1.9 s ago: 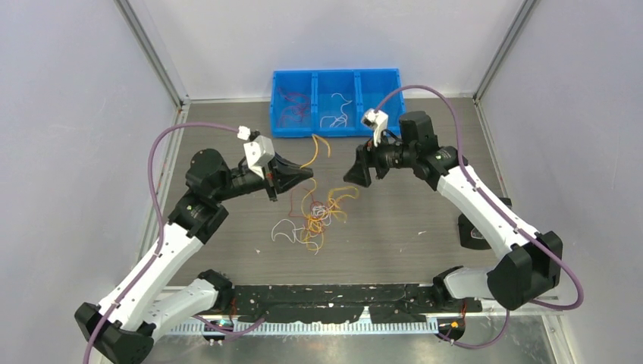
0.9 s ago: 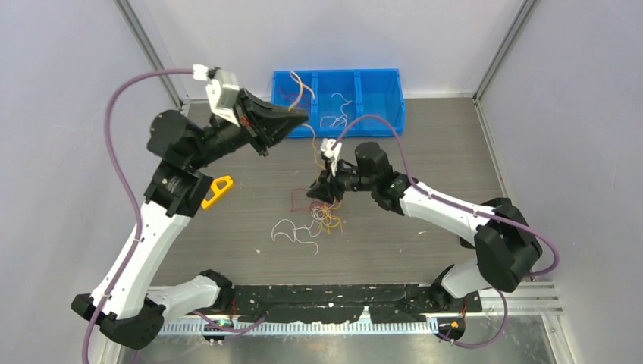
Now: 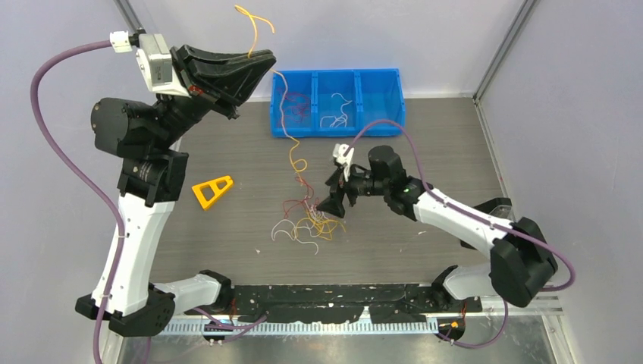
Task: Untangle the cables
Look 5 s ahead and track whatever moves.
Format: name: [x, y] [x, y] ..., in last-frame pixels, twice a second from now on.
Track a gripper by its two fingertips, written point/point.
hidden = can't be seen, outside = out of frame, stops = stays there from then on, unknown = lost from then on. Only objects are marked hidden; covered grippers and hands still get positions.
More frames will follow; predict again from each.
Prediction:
yellow cable: [279, 92] [273, 89] [277, 93] [288, 118] [292, 121] [298, 140] [324, 150] [359, 109] [369, 96] [375, 97] [378, 107]
robot's left gripper: [271, 52]/[272, 53] [262, 40]/[263, 41] [256, 37]/[257, 38] [282, 76]/[283, 76] [288, 87]/[288, 88] [274, 89]/[275, 89] [309, 141]/[314, 138] [277, 142]/[291, 140] [267, 145]/[284, 147] [258, 150]/[277, 150] [256, 152]/[276, 154]
robot's right gripper: [316, 208]/[324, 184] [306, 200]/[306, 200] [319, 221]/[325, 200] [311, 159]/[321, 127] [284, 120]/[293, 104] [293, 115]/[294, 115] [314, 109]/[315, 109] [358, 65]/[359, 65] [377, 51]/[378, 51] [381, 56]/[382, 56] [368, 84]/[387, 73]

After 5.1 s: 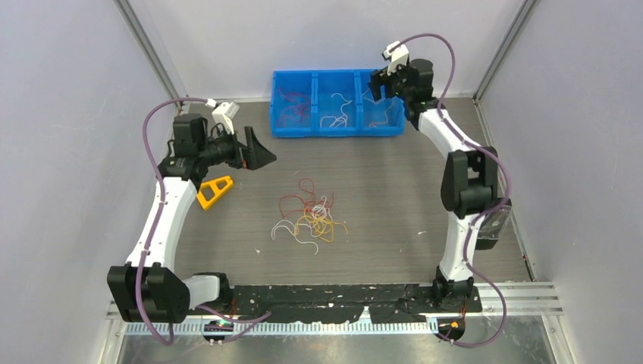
yellow cable: [320, 226] [320, 226] [320, 226] [317, 208] [306, 178] [302, 141] [311, 142] [319, 144] [320, 121] [338, 89] [347, 113]
white cable: [296, 233] [296, 233] [296, 233] [296, 233] [293, 230] [295, 223] [305, 223] [315, 223] [317, 224] [320, 230] [320, 230]
white cable: [320, 208] [320, 208] [320, 208] [320, 211] [310, 208] [308, 190] [315, 191] [322, 192] [319, 190] [319, 203] [320, 203]
red cable: [304, 201] [304, 201] [304, 203] [301, 205] [298, 202] [301, 192] [307, 195] [312, 199] [307, 212] stops
robot's left gripper: [255, 152]/[275, 156] [264, 180]/[282, 186] [266, 192]/[283, 194] [261, 183]/[279, 190] [278, 165]/[294, 192] [291, 197]/[295, 204] [274, 212]/[275, 214] [282, 134]/[301, 168] [319, 172]/[321, 174] [298, 184]/[310, 202] [273, 167]/[294, 190]
robot's right gripper: [367, 84]/[387, 73] [336, 191]/[344, 173] [322, 231]/[326, 216] [316, 213]/[317, 213] [294, 157]/[294, 156] [293, 102]/[293, 101] [315, 68]/[316, 67] [310, 102]/[311, 102] [314, 83]/[314, 82] [353, 36]/[353, 35] [347, 86]/[347, 86]

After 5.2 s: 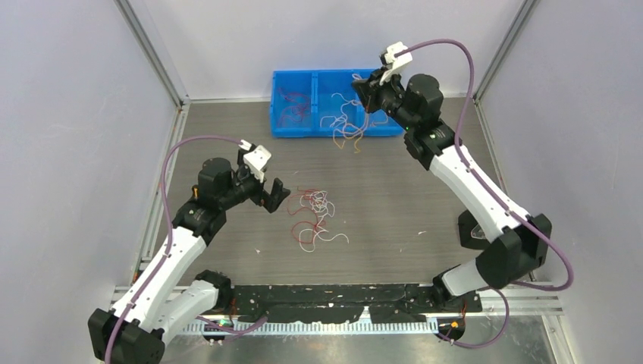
yellow cable: [350, 121] [370, 93] [370, 86] [384, 64] [378, 84] [377, 104] [377, 104] [377, 104] [377, 104] [377, 104] hidden
white cable: [320, 230] [320, 230] [320, 230] [320, 230] [320, 230] [320, 230] [320, 230] [320, 230] [320, 227] [318, 192] [307, 143]
robot's left gripper: [267, 170]/[290, 190] [260, 169]/[283, 188] [252, 170]/[277, 188] [252, 171]/[276, 188] [251, 167]/[275, 186] [267, 172]/[286, 191] [279, 191]/[297, 199] [279, 191]/[296, 200] [277, 180]/[294, 201] [306, 164]/[320, 195] [314, 190]/[321, 205]
robot's right gripper: [354, 83]/[355, 83] [375, 50]/[375, 50] [379, 43]/[379, 43] [387, 11]/[388, 11] [380, 34]/[384, 33] [357, 69]/[379, 55] [347, 178]/[358, 171] [329, 207]/[337, 202] [328, 202]/[328, 202] [315, 167]/[315, 167] [312, 113]/[312, 112]

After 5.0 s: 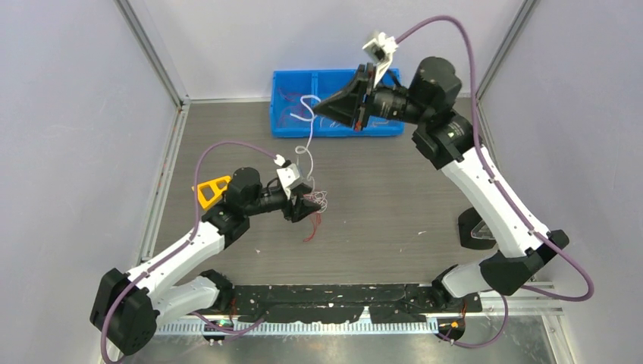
white cable: [306, 141] [322, 107] [332, 72] [333, 75] [335, 110] stops
white cable: [318, 200] [316, 201] [315, 201] [315, 201] [315, 201] [315, 201] [315, 201] [308, 203] [296, 208] [299, 213] [299, 213]
red cable: [312, 215] [317, 218] [317, 218] [316, 218] [316, 218] [316, 218] [316, 218] [318, 211] [329, 198] [346, 202] [351, 205]
robot's left gripper: [314, 191]/[321, 205] [300, 182]/[315, 210] [276, 179]/[295, 204] [264, 181]/[286, 202] [273, 182]/[291, 203] [286, 188]/[302, 197] [285, 202]/[299, 207] [285, 200]/[286, 200] [275, 197]/[275, 197] [280, 204]/[286, 216] [291, 206]/[291, 225]
robot's right gripper: [313, 109]/[313, 108] [330, 63]/[330, 62] [345, 18]/[345, 17] [338, 51]/[342, 50] [337, 97]/[351, 88] [340, 202]/[350, 194] [330, 229]/[338, 219] [339, 224]/[339, 224] [366, 199]/[366, 199] [373, 201]/[375, 198] [372, 208]/[382, 197]

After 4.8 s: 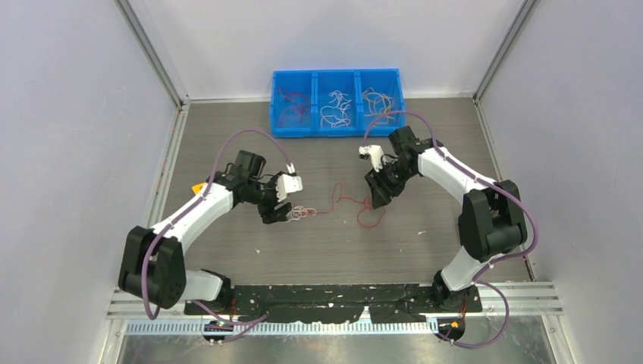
white cable: [299, 213] [299, 213] [297, 212] [295, 211] [295, 206] [292, 165] [293, 157] [296, 155] [298, 140] [307, 129] [314, 128]
red cable: [351, 205] [351, 205] [353, 208] [354, 209] [352, 208] [338, 193] [322, 189] [324, 190] [328, 185] [347, 171] [357, 166]
robot's left gripper: [285, 200]/[288, 219] [291, 214]/[290, 228] [290, 210]/[290, 222] [270, 187]/[276, 205] [260, 188]/[271, 204] [266, 185]/[282, 203] [282, 167]/[294, 195] [292, 152]/[303, 172] [286, 151]/[287, 152] [250, 137]/[251, 137] [250, 133]/[250, 133]
robot's right gripper: [373, 207]/[381, 199] [369, 203]/[380, 193] [341, 206]/[349, 193] [303, 212]/[309, 197] [309, 213]/[310, 212] [307, 170]/[307, 169] [309, 164]/[309, 163] [311, 163]/[311, 163] [328, 144]/[329, 143] [381, 126]/[381, 125] [399, 131]/[399, 131]

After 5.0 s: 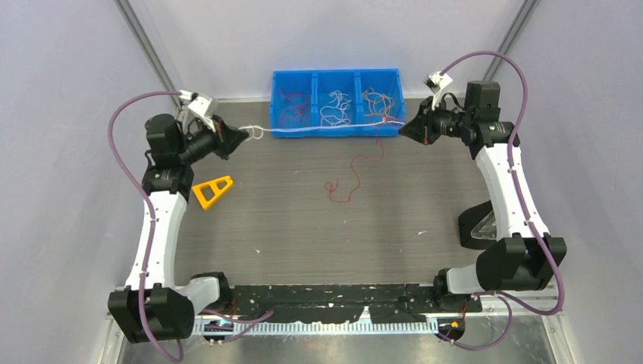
white cable: [313, 128] [328, 148] [332, 165] [327, 174] [321, 166] [316, 158] [317, 157] [338, 148] [380, 104] [350, 115] [340, 116]
red cable: [358, 166] [347, 170] [334, 180] [327, 191] [324, 185] [321, 177] [321, 177] [316, 175] [296, 201] [293, 208] [293, 208]
robot's left gripper: [249, 132]/[249, 133] [287, 150]/[297, 175] [318, 147]/[324, 165] [324, 144]/[329, 161] [324, 146]/[325, 147] [319, 137]/[320, 137] [323, 138]/[324, 138] [296, 143]/[296, 144] [263, 196]/[263, 196] [288, 161]/[300, 191] [338, 120]/[349, 142]
robot's right gripper: [399, 131]/[399, 131] [355, 140]/[355, 139] [343, 149]/[343, 148] [341, 156]/[342, 156] [348, 142]/[357, 129] [328, 164]/[339, 151] [325, 153]/[329, 148] [358, 133]/[358, 132] [393, 97]/[393, 97] [369, 93]/[369, 93] [360, 94]/[361, 94]

